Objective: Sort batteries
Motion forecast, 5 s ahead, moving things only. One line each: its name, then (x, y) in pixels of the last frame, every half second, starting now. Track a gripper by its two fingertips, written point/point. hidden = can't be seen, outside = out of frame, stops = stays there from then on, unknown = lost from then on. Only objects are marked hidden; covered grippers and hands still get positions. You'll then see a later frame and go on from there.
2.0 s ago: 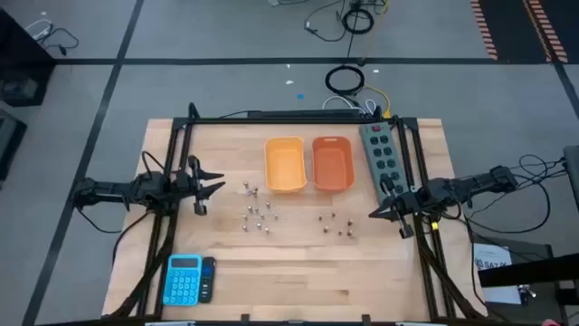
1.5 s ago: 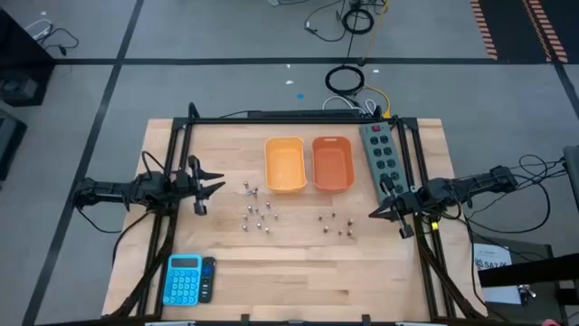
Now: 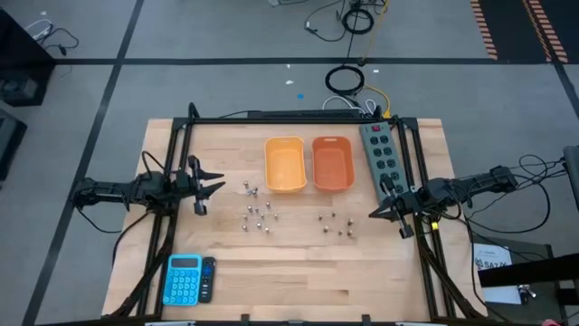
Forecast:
robot's left gripper: (225, 176)/(226, 183) (225, 176)/(226, 183) (225, 176)/(226, 183) (225, 176)/(226, 183) (224, 175)/(225, 182) (218, 166)/(220, 173) (228, 169)/(230, 175) (235, 176)/(238, 184) (240, 179)/(244, 190) (242, 175)/(247, 187) (247, 180)/(251, 191)
robot's right gripper: (370, 216)/(370, 216) (370, 216)/(370, 216) (370, 216)/(370, 216) (370, 216)/(370, 216) (370, 211)/(370, 211) (366, 198)/(366, 198) (360, 191)/(360, 191) (356, 199)/(356, 196) stops

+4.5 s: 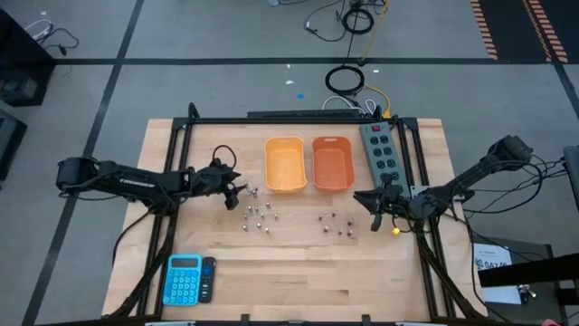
silver battery: (246, 186) (246, 186) (247, 186) (257, 171) (271, 163) (280, 168) (282, 179) stops
robot's left gripper: (242, 175)/(247, 187) (247, 180)/(251, 191) (249, 185)/(250, 187) (260, 166)/(261, 168) (278, 163)/(279, 165) (284, 171)/(284, 173) (285, 156)/(286, 170) (272, 181)/(270, 191) (252, 184)/(253, 193) (253, 187)/(253, 198) (257, 192)/(257, 200)

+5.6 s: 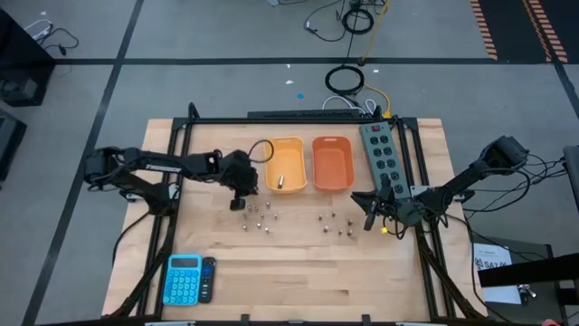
silver battery: hidden (279, 172) (283, 173) (288, 175) stops
silver battery: (255, 192) hidden hidden hidden (255, 192) hidden hidden hidden hidden (273, 176) (274, 178)
robot's left gripper: (258, 190)/(258, 193) (280, 171)/(279, 177) (276, 167)/(275, 179) (245, 181)/(247, 191) (251, 186)/(253, 196) (251, 188)/(253, 197) (252, 189)/(252, 190) (257, 180)/(257, 181) (277, 174)/(277, 176) (272, 178)/(272, 189) (265, 198)/(263, 210)

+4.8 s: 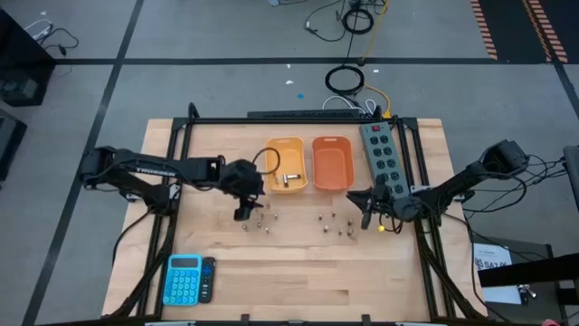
robot's left gripper: (265, 195)/(263, 207) (266, 201)/(265, 211) (266, 199)/(266, 207) (255, 198)/(255, 208) (247, 199)/(249, 209) (246, 200)/(248, 212) (239, 201)/(242, 214) (231, 222)/(235, 234) (237, 226)/(245, 236) (239, 225)/(248, 235) (239, 225)/(248, 233)
robot's right gripper: (346, 195)/(347, 192) (346, 194)/(347, 192) (346, 194)/(347, 192) (345, 196)/(346, 194) (345, 196)/(346, 194) (345, 196)/(346, 194) (345, 196)/(346, 194) (346, 192)/(347, 190) (349, 183)/(351, 181) stops

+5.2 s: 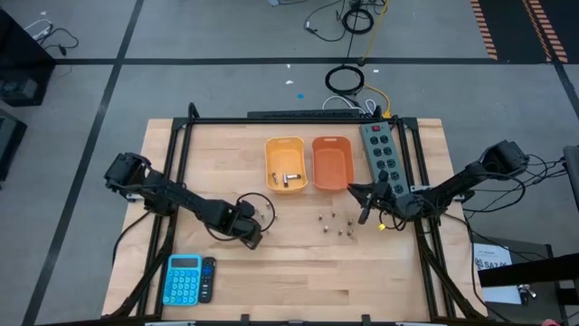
robot's left gripper: (242, 225)/(250, 232) (242, 223)/(251, 230) (244, 224)/(249, 228) (243, 232)/(245, 234) (259, 227)/(261, 230) (283, 189)/(284, 192) (290, 169)/(291, 175) (301, 173)/(302, 185) (308, 187)/(308, 199) stops
robot's right gripper: (347, 187)/(348, 185) (346, 188)/(348, 185) (346, 188)/(347, 186) (346, 188)/(347, 186) (346, 189)/(347, 187) (347, 192)/(349, 190) (343, 194)/(344, 192) (340, 210)/(341, 208) (345, 228)/(347, 226) (353, 243)/(355, 241) (361, 246)/(363, 244)

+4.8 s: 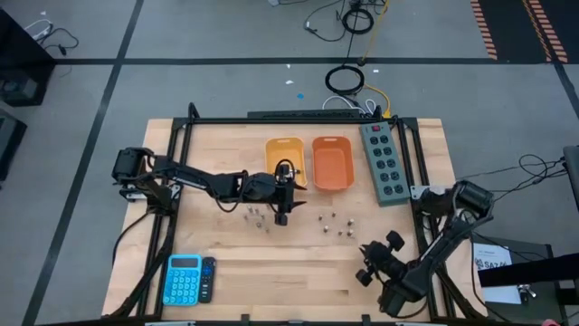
silver battery: (349, 234) (349, 234) (349, 234) (349, 234) (349, 234) (350, 232) (350, 227) (353, 210) (356, 193) (352, 173) (343, 158)
robot's left gripper: (307, 190)/(306, 202) (305, 179)/(306, 191) (307, 178)/(308, 190) (305, 175)/(306, 187) (305, 175)/(306, 187) (305, 175)/(306, 187) (305, 175)/(306, 187) (305, 176)/(306, 187) (307, 179)/(308, 191) (311, 191)/(312, 203) (309, 190)/(310, 202)
robot's right gripper: (360, 247)/(362, 245) (362, 246)/(364, 244) (359, 248)/(363, 243) (351, 241)/(357, 232) (346, 236)/(352, 228) (347, 233)/(350, 229) (347, 230)/(348, 229) (347, 235)/(348, 234) (350, 213)/(352, 212) (354, 171)/(355, 169) (337, 158)/(337, 156)

